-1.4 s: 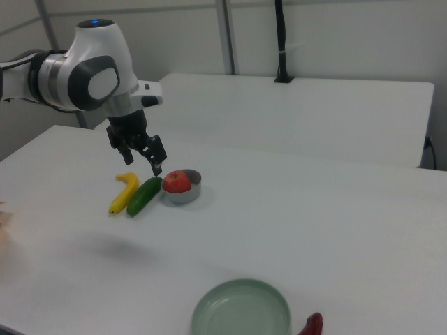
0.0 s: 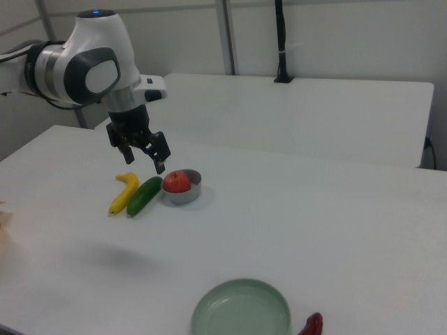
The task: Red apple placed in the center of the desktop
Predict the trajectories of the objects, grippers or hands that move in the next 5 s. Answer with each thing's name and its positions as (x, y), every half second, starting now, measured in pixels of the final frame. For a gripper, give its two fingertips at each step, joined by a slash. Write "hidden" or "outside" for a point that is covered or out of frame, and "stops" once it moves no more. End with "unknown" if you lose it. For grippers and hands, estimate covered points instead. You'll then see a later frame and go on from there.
red apple: (177, 184) (177, 184) (177, 184) (177, 184) (177, 184) (177, 184) (177, 184) (177, 184) (178, 182) (174, 183) (167, 185)
gripper: (160, 171)/(132, 163) (171, 172)/(144, 162) (183, 164)/(159, 154) (177, 164)/(154, 154) (182, 170)/(161, 160) (180, 182)/(159, 174) (181, 182)/(161, 173) (183, 182)/(163, 174) (181, 182)/(167, 177) (190, 156)/(176, 149) (178, 159)/(161, 153)

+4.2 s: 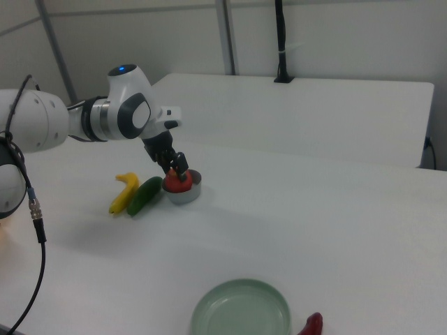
red apple: (179, 181) (171, 184) (164, 186) (163, 197) (162, 211) (162, 224) stops
gripper: (182, 180)/(168, 174) (190, 147)/(175, 140) (171, 175)/(153, 170) (167, 204)/(148, 200) (169, 215)/(150, 212) (172, 212)/(145, 207) (172, 190)/(146, 184) (162, 163)/(138, 152) (162, 166)/(138, 155) (160, 170)/(135, 159) (155, 170)/(130, 160)

